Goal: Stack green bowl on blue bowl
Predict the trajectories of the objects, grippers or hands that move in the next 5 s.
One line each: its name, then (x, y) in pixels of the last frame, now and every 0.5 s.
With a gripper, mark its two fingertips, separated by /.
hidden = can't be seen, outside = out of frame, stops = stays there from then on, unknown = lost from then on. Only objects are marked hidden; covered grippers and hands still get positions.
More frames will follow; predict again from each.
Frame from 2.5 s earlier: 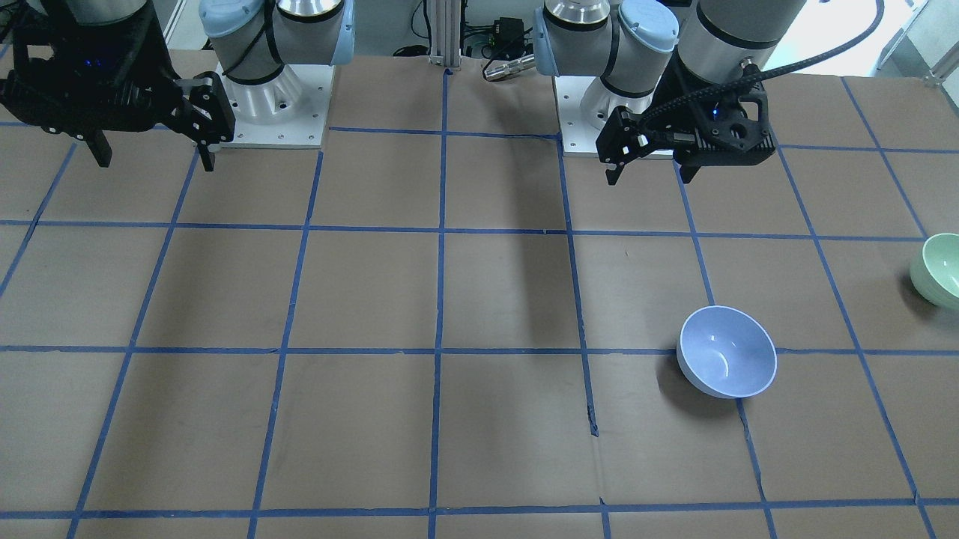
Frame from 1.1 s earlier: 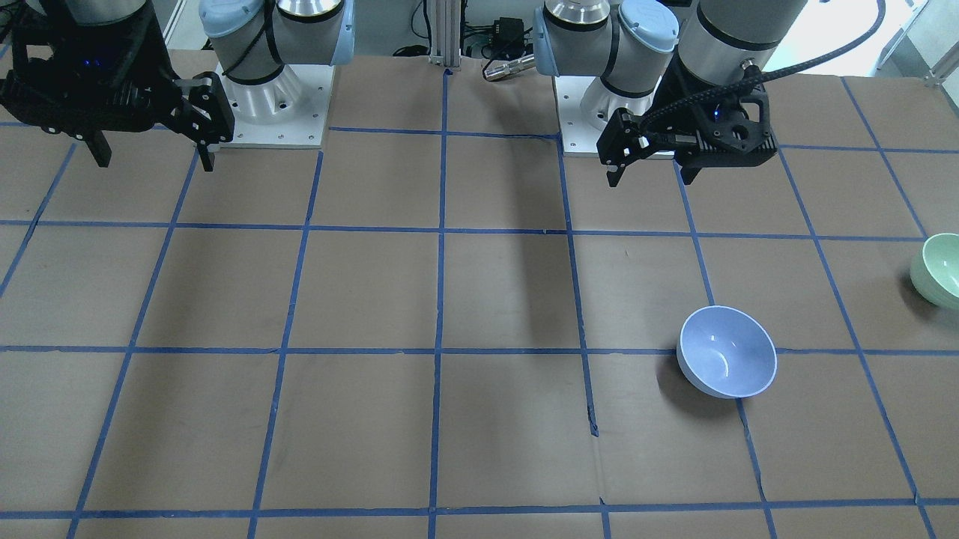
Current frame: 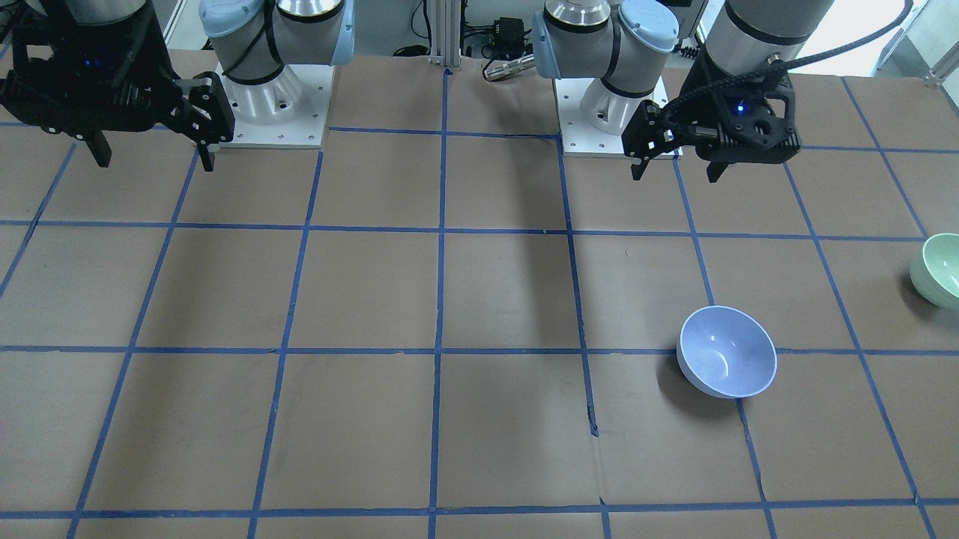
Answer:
robot's left gripper: (707, 178)/(638, 176) (788, 188)/(718, 176) (875, 191)/(809, 168) (939, 196)/(878, 165) outside/(927, 174) outside/(941, 195) outside/(935, 219) outside/(930, 228) outside/(927, 226) (949, 268)/(918, 231) (947, 267)/(917, 233)

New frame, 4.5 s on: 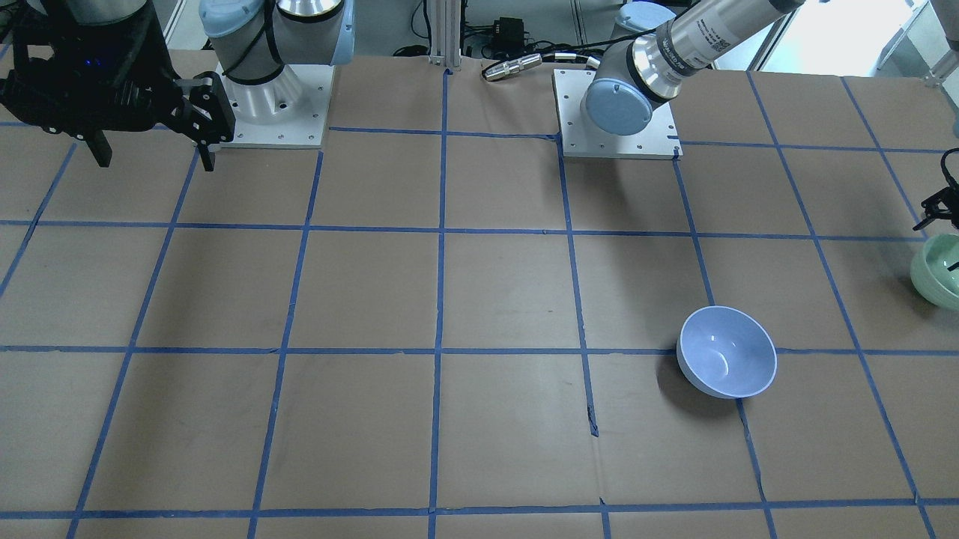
green bowl: (950, 271) (952, 269) (954, 267) (955, 266) (956, 266) (956, 268) (957, 277) (957, 286) (943, 311) (874, 349) (817, 342)
robot's left gripper: (950, 268)/(918, 231) (947, 268)/(917, 232) (931, 252)/(926, 246) (932, 249)/(928, 244) (932, 248)/(928, 244) (935, 245)/(932, 241) (946, 239)/(945, 237) (954, 240)/(953, 238) (922, 276)/(920, 273) (825, 306)/(823, 304) (742, 305)/(740, 303)

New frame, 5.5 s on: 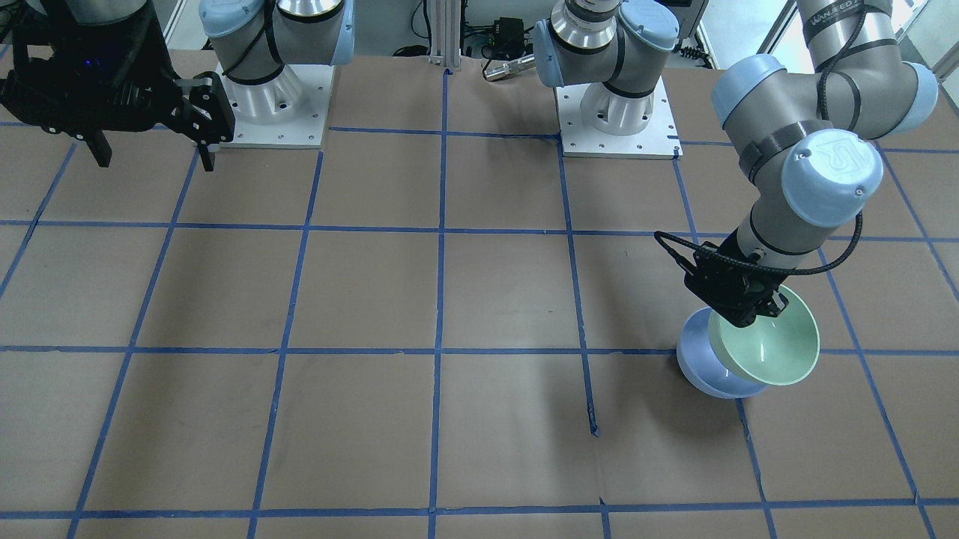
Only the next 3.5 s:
green bowl: (764, 335) (752, 335) (740, 343) (731, 350) stops
robot's left gripper: (718, 303)/(715, 301) (709, 305)/(707, 303) (709, 313)/(700, 306) (721, 316)/(680, 286) (726, 290)/(665, 261) (692, 231)/(620, 221) (666, 206)/(597, 205) (681, 200)/(611, 201)

